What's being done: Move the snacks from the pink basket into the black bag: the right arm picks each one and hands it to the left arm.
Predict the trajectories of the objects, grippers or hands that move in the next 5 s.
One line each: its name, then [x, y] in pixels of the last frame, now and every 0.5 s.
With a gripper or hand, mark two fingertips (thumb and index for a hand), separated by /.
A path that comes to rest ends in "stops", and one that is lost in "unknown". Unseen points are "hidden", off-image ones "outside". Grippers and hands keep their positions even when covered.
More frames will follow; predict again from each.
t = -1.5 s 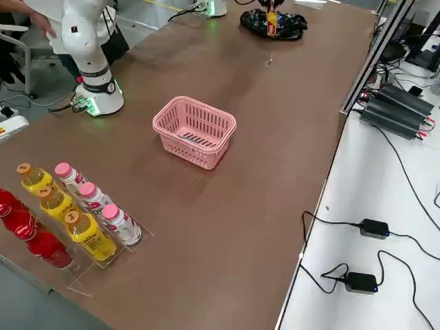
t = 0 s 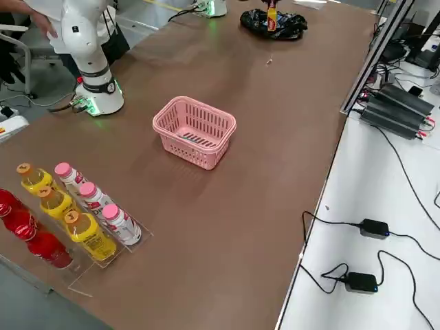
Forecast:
human hand: [56, 36]/[47, 39] outside outside outside outside outside outside [64, 26]/[60, 30] [59, 30]/[54, 33] [54, 33]/[47, 36] [49, 37]/[41, 39]
robot's right gripper: [269, 8]/[274, 7] [269, 7]/[273, 7] [269, 6]/[274, 6] [267, 5]/[276, 3] [261, 3]/[280, 0] [263, 7]/[282, 5] [266, 13]/[285, 7] [269, 20]/[283, 12] [270, 30]/[283, 20] [269, 42]/[279, 31] [260, 59]/[268, 47]

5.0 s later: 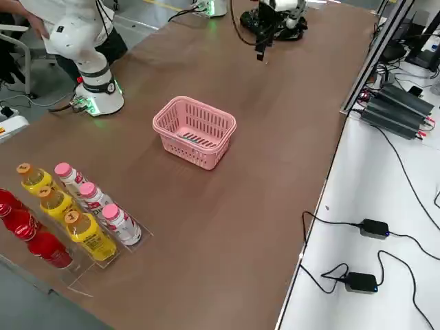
yellow snack bar: hidden hidden [277, 12] [279, 13] [281, 14] [283, 15] [285, 16] stops
robot's left gripper: outside outside outside [290, 1]/[287, 1] [293, 3]/[290, 3] [299, 0]/outside outside outside outside outside outside
robot's right gripper: [260, 59]/[268, 47] [242, 84]/[249, 70] [228, 102]/[234, 86] [210, 113]/[218, 97] [195, 126]/[205, 111] [190, 133]/[201, 118] [189, 135]/[199, 120] [186, 136]/[197, 122] [186, 142]/[196, 127] [186, 144]/[196, 129] [188, 146]/[198, 132]

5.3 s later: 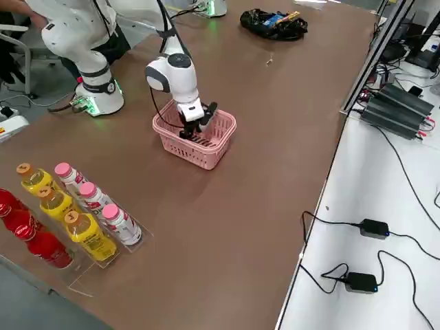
robot's right gripper: [190, 147]/[199, 133] [191, 148]/[200, 133] [193, 147]/[201, 132] [195, 147]/[201, 132] [195, 148]/[200, 133] [195, 150]/[200, 134] [196, 151]/[201, 136] [197, 154]/[201, 139] [198, 155]/[201, 143] [199, 154]/[200, 146] [199, 153]/[201, 148]

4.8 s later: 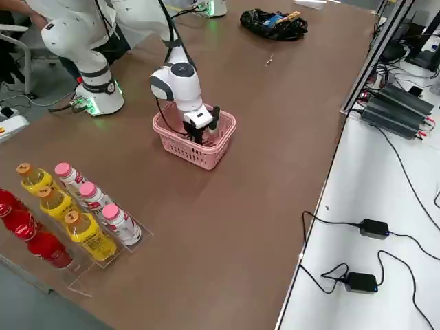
teal snack packet: [188, 141] [188, 140] [188, 139] [188, 138] [189, 137] [191, 135] [193, 130] [198, 121] [203, 106] [213, 87] [225, 66]
human hand: [52, 32]/[45, 37] [52, 32]/[45, 37] [52, 32]/[45, 37] [52, 32]/[45, 37] [55, 28]/[48, 33] [63, 18]/[56, 24] [67, 13]/[60, 20] [68, 13]/[60, 19] outside outside outside
robot's right gripper: [199, 153]/[200, 147] [200, 152]/[201, 148] [199, 151]/[200, 148] [200, 148]/[201, 146] [200, 145]/[201, 143] [200, 140]/[201, 139] [202, 135]/[202, 135] [208, 127]/[208, 127] [213, 113]/[213, 112] [221, 95]/[221, 95] [233, 72]/[234, 71]

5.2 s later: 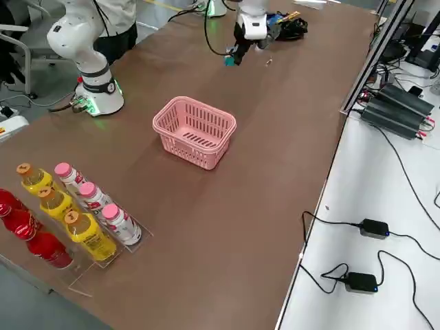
teal snack packet: [230, 57] [239, 42] [248, 27] [257, 16] [264, 11] [267, 8] [269, 5] stops
robot's left gripper: outside outside outside outside outside outside [287, 8]/outside [286, 5]/outside [281, 1]/outside [277, 9]/[263, 0] [273, 9]/[266, 5]
robot's right gripper: [237, 63]/[238, 62] [248, 38]/[248, 37] [256, 27]/[256, 27] [261, 19]/[262, 19] [265, 15]/[266, 15] [268, 11]/[268, 11] [268, 9]/[269, 9] stops

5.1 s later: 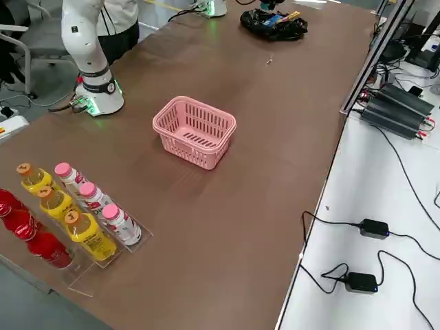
teal snack packet: [267, 3] [267, 3] hidden hidden hidden hidden hidden hidden hidden [275, 14] [275, 14]
human hand: outside outside outside outside outside outside outside outside outside [67, 12]/[60, 17] [71, 34]/[65, 40]
robot's left gripper: [272, 8]/[266, 5] [273, 8]/[267, 5] [276, 7]/[270, 3] outside outside outside [280, 9]/[276, 5] [280, 13]/[274, 7] [288, 8]/outside outside outside
robot's right gripper: [270, 8]/[270, 8] [270, 8]/[271, 8] [269, 7]/[273, 6] [265, 11]/[275, 7] [264, 22]/[278, 13] [268, 31]/[280, 20] [262, 40]/[273, 27] [252, 55]/[261, 40] [240, 59]/[249, 43] [222, 48]/[233, 33] [211, 44]/[225, 29]

